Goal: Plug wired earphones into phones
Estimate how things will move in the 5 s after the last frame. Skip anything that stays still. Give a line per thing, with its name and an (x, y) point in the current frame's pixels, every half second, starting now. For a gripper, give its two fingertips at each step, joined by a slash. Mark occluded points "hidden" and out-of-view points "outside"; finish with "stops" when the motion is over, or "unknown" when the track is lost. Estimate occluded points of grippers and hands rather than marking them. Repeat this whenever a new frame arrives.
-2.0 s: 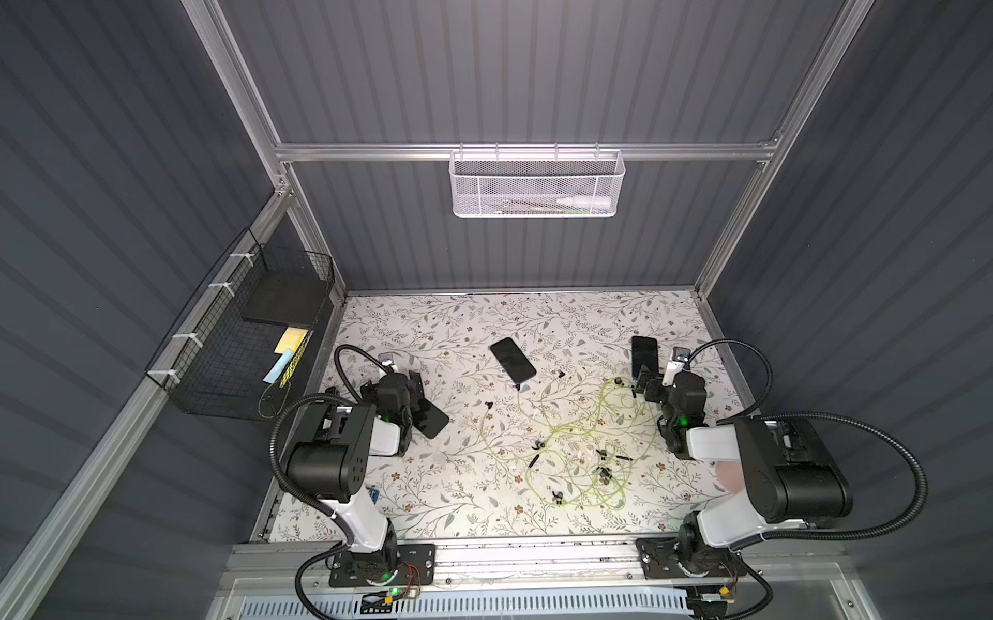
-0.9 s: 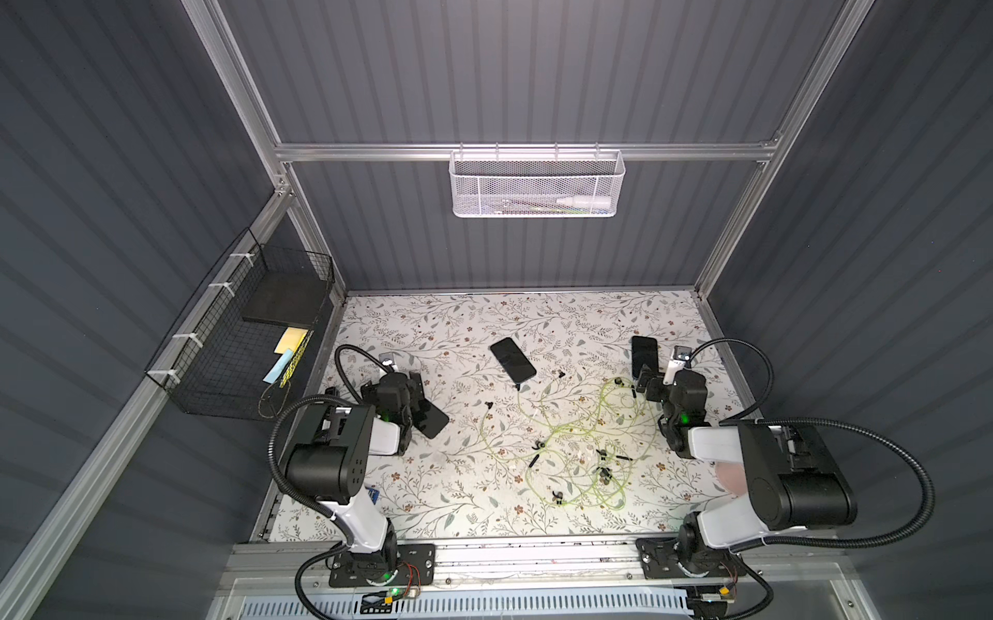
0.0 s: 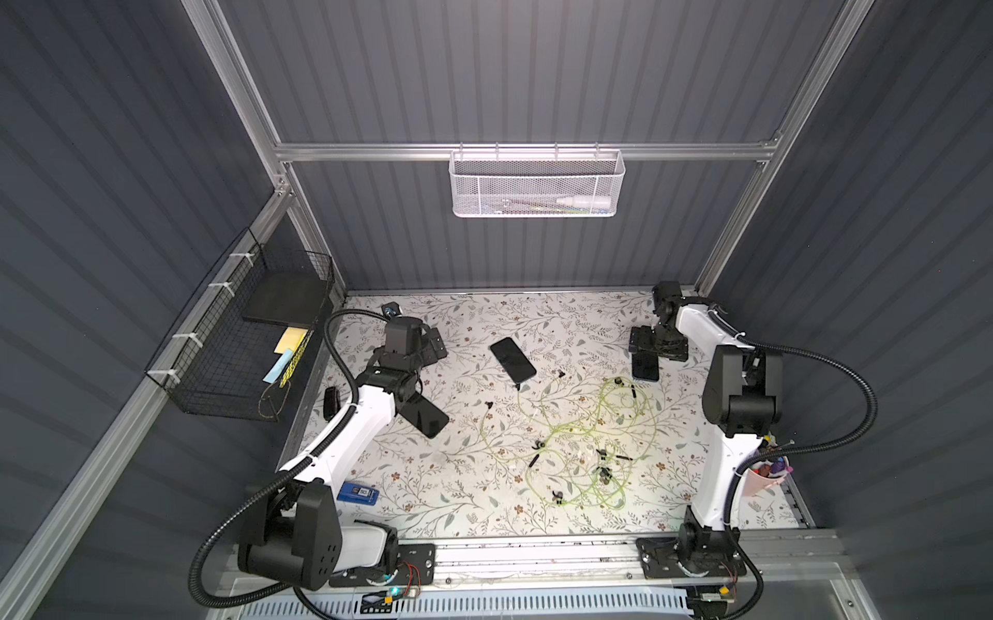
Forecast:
black smartphone: (644, 358) (644, 358) (645, 357) (582, 329) (498, 347) (482, 375) stops
robot's left gripper: (395, 348)/(432, 335) (396, 352)/(432, 338) (397, 353)/(433, 339) (404, 356)/(438, 342) (401, 360)/(434, 344) (400, 364)/(432, 348) (401, 365)/(433, 348) (415, 363)/(446, 347) (429, 360)/(459, 344) (454, 357)/(482, 343) (499, 355)/(521, 341)
robot's right gripper: (633, 351)/(668, 357) (630, 361)/(661, 366) (635, 360)/(659, 364) (570, 335)/(594, 332) (491, 361)/(512, 351) (474, 386)/(493, 374) (467, 381)/(493, 365) (535, 360)/(560, 358) (541, 381)/(560, 381) (557, 385)/(557, 385) (560, 389)/(560, 389)

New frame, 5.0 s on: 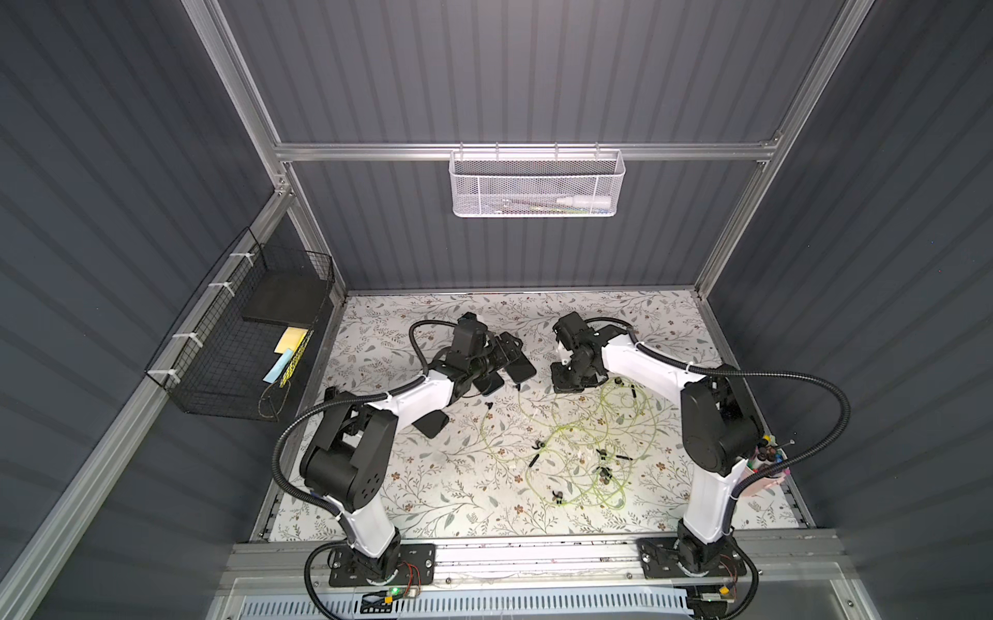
robot's left gripper: (499, 355)/(521, 341) (508, 362)/(525, 352) (498, 361)/(518, 353) (513, 364)/(528, 356) (528, 371)/(536, 365) (530, 374)/(535, 371) (533, 373)/(533, 373) (541, 363)/(541, 363) (551, 360)/(551, 360) stops
robot's right gripper: (560, 389)/(560, 389) (556, 391)/(572, 392) (554, 395)/(556, 394) (551, 390)/(551, 390) (541, 388)/(541, 388) (536, 386)/(536, 386) (538, 385)/(539, 385) (564, 362)/(569, 369) (559, 359)/(561, 364) (558, 358)/(558, 361) (553, 358)/(553, 360)

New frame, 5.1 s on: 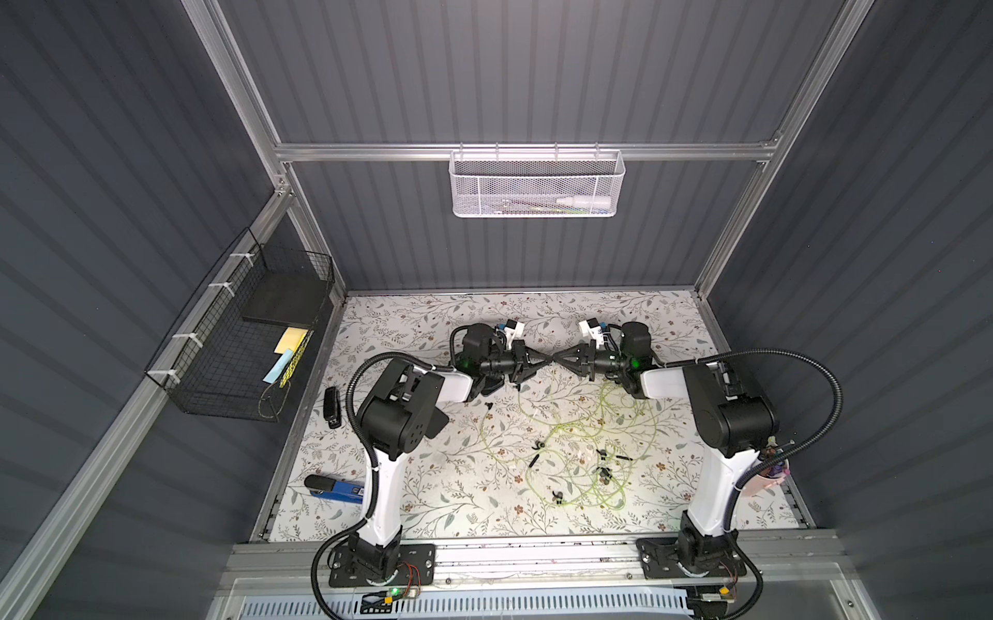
robot's left gripper: (552, 358)/(552, 358) (537, 362)/(546, 348) (496, 334)/(516, 320) (493, 359)/(519, 345) (500, 370)/(525, 355) (503, 372)/(528, 356) (496, 377)/(521, 365) (494, 371)/(520, 360) (499, 368)/(526, 357) (492, 377)/(520, 369) (495, 376)/(517, 369)
robot's right gripper: (553, 358)/(553, 359) (553, 358)/(553, 359) (569, 365)/(570, 366) (579, 378)/(580, 379) (584, 393)/(585, 393) (584, 399)/(585, 399) (583, 399)/(584, 399) (583, 401)/(584, 401) stops

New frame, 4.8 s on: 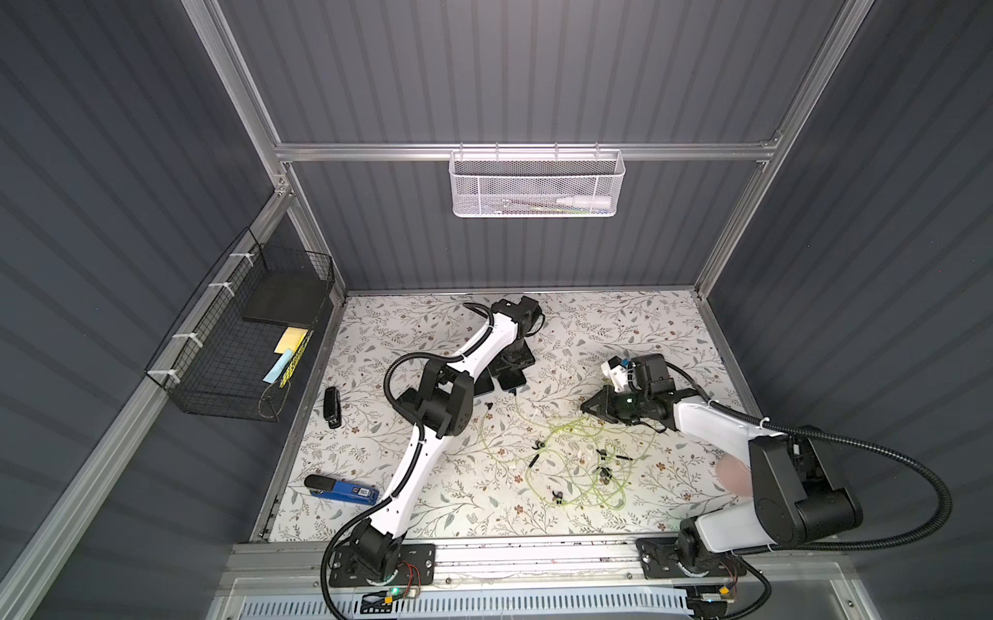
black smartphone: (507, 367) (501, 369) (503, 333) (506, 332) (513, 336) stops
robot's left gripper: (494, 376)/(518, 369) (491, 377)/(513, 369) (499, 341)/(518, 324) (510, 344)/(518, 318) (521, 343)/(526, 317) (521, 352)/(526, 326) stops
robot's right gripper: (582, 407)/(583, 408) (581, 401)/(582, 401) (548, 386)/(549, 386) (544, 356)/(545, 356) (546, 351)/(547, 351) stops

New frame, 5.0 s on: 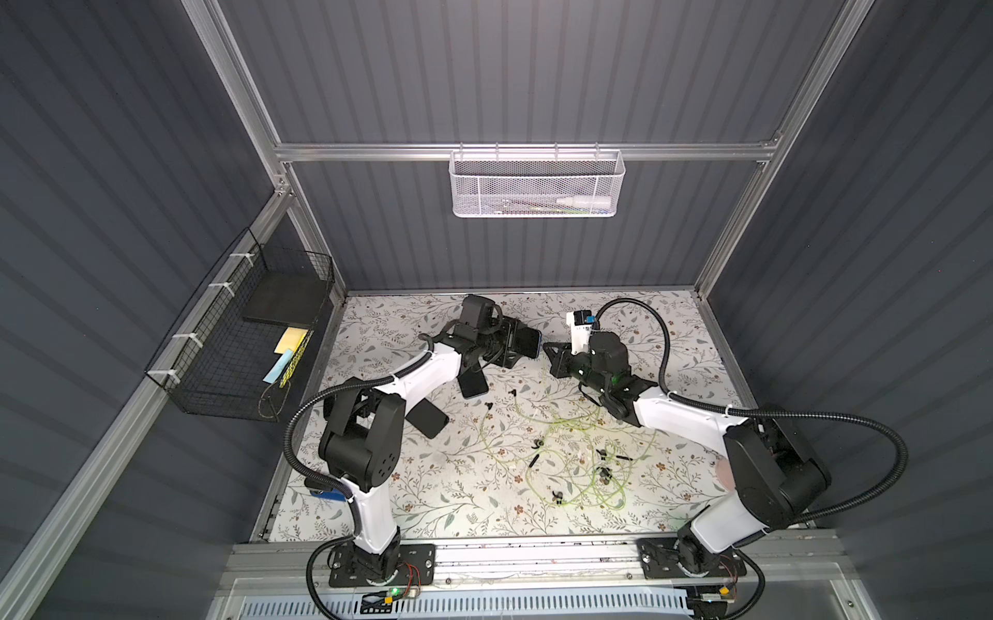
robot's left gripper: (522, 351)/(527, 325) (523, 354)/(528, 328) (525, 354)/(529, 328) (523, 355)/(527, 330) (522, 354)/(526, 328) (521, 355)/(525, 329) (524, 354)/(527, 329) (518, 351)/(526, 327) (508, 349)/(527, 335) (510, 357)/(531, 346) (514, 353)/(542, 339)
robot's right gripper: (544, 345)/(545, 345) (545, 350)/(546, 350) (547, 349)/(548, 349) (544, 350)/(545, 350) (543, 348)/(544, 348) (539, 348)/(541, 348) (542, 347)/(543, 347) (564, 346)/(578, 347) (574, 372)/(590, 372) (573, 378)/(588, 379) (577, 384)/(594, 385)

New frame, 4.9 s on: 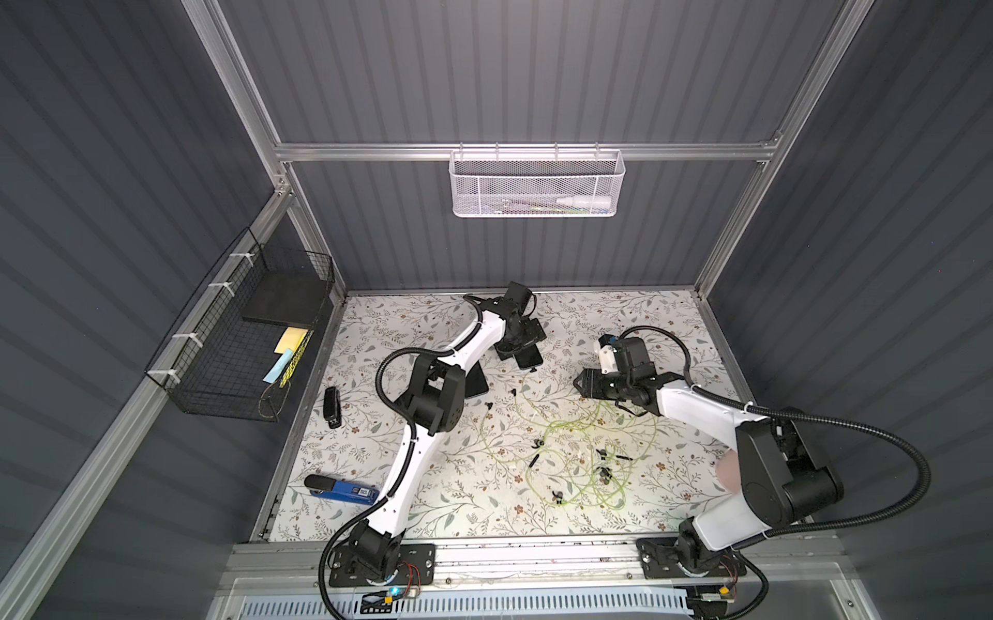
robot's left gripper: (514, 353)/(541, 339) (489, 346)/(516, 329) (453, 362)/(473, 344) (455, 371)/(473, 354) (495, 389)/(506, 377) (514, 381)/(518, 376) (519, 379)/(520, 378) (521, 378)/(521, 378) (533, 370)/(533, 370) stops
robot's right gripper: (575, 382)/(592, 384) (535, 387)/(550, 384) (510, 401)/(520, 397) (515, 404)/(516, 404) (529, 396)/(529, 396) (529, 392)/(530, 392) (526, 389)/(526, 389) (526, 388)/(538, 391) (544, 370)/(549, 377) (541, 366)/(543, 370) (540, 367)/(541, 371)

